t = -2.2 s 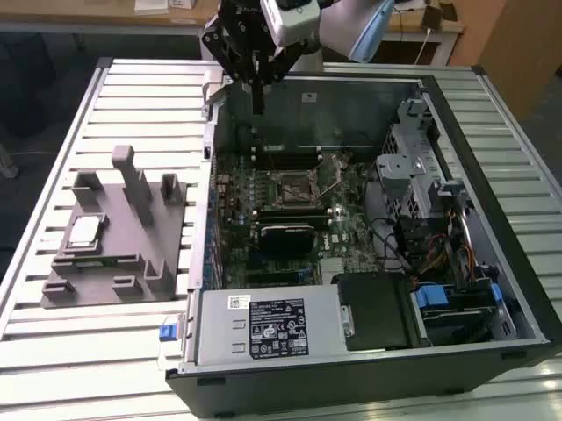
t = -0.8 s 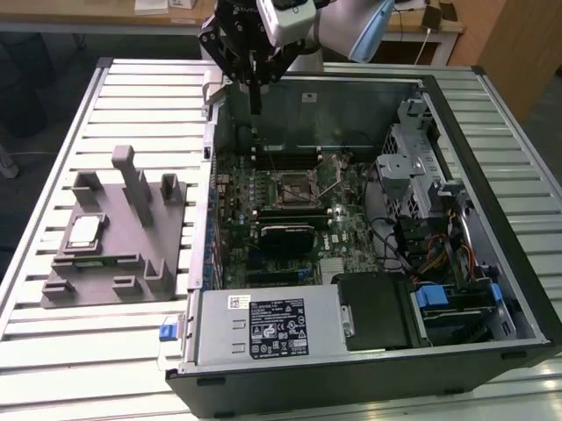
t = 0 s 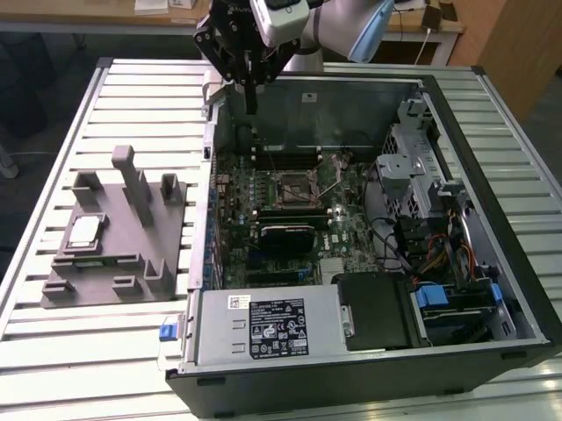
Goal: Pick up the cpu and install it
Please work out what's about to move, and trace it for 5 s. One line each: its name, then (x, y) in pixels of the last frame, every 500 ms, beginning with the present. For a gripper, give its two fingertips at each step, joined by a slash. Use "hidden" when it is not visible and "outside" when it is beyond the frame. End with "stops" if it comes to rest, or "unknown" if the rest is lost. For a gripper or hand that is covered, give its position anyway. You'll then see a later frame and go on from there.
robot gripper: (249, 113)/(255, 113) (246, 113)/(251, 113) (242, 113)/(248, 113) (238, 113)/(243, 113) (232, 113)/(237, 113) (227, 113)/(232, 113) (221, 113)/(226, 113) (214, 113)/(219, 113) (207, 113)/(212, 113) (201, 113)/(206, 113) (195, 114)/(200, 114)

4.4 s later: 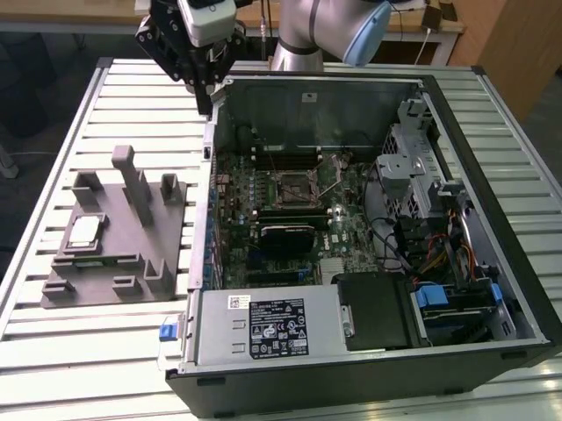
robot gripper: (202, 113)/(207, 113) (196, 114)/(201, 114) (190, 115)/(195, 115) (183, 116)/(188, 116) (175, 118)/(180, 118) (167, 120)/(172, 120) (159, 122)/(164, 122) (151, 125)/(156, 125) (144, 128)/(149, 128) (136, 131)/(142, 131) (129, 133)/(135, 133)

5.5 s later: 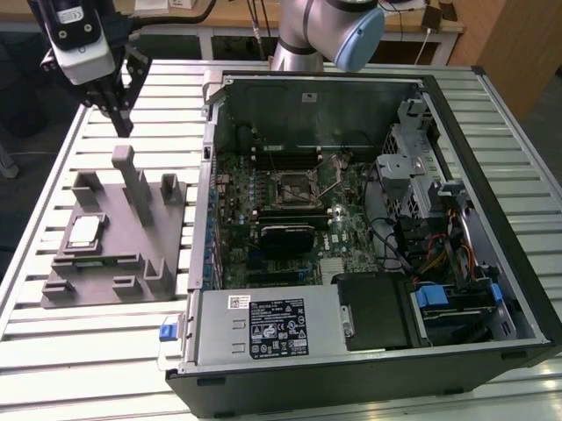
robot gripper: (121, 136)/(126, 136) (113, 139)/(119, 139) (106, 141)/(111, 141) (98, 144)/(103, 144) (91, 146)/(96, 146) (84, 149)/(90, 149) (78, 152)/(83, 152) (77, 156)/(82, 156) (76, 160)/(81, 160) (76, 164)/(81, 164) (75, 167)/(80, 167)

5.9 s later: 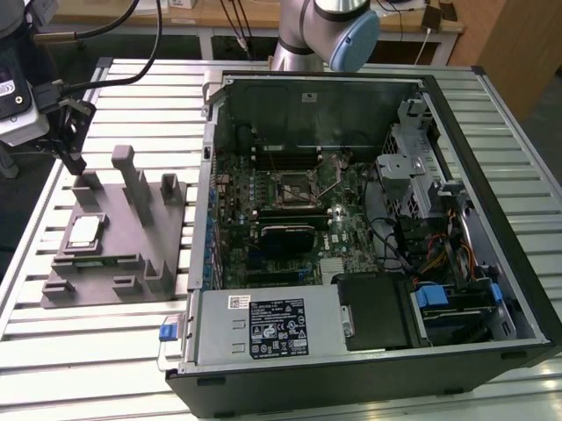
robot gripper: (74, 174)/(79, 174) (73, 174)/(79, 174) (73, 174)/(78, 174) (72, 174)/(77, 174) (70, 176)/(75, 176) (68, 178)/(74, 178) (68, 181)/(73, 181) (68, 185)/(73, 185) (68, 189)/(73, 189) (68, 193)/(73, 193) (69, 196)/(74, 196)

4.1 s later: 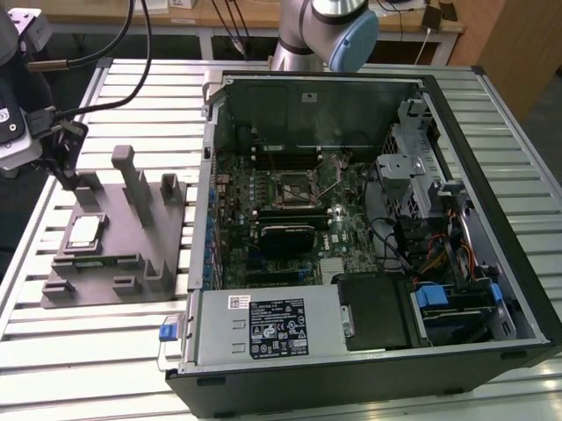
robot gripper: (68, 189)/(73, 189) (68, 193)/(73, 193) (69, 197)/(74, 197) (70, 201)/(75, 201) (70, 203)/(76, 203) (71, 207)/(76, 207) (71, 209)/(76, 209) (72, 213)/(77, 213) (73, 216)/(78, 216) (74, 220)/(79, 220) (75, 224)/(81, 224)

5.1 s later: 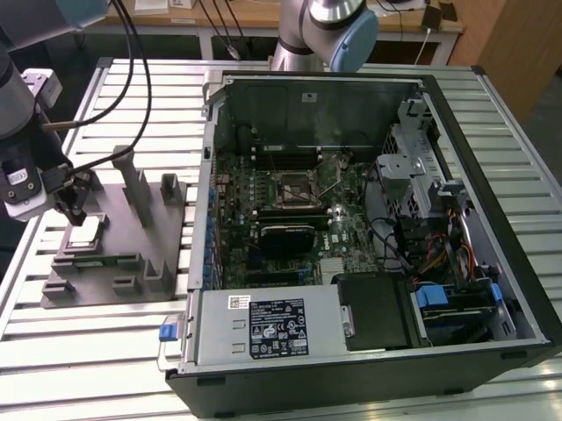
robot gripper: (76, 225)/(81, 225) (77, 228)/(82, 228) (77, 231)/(84, 231) (76, 231)/(85, 231) (74, 232)/(86, 232) (72, 232)/(88, 232) (69, 232)/(90, 232) (65, 232)/(94, 232) (66, 233)/(95, 232) stops

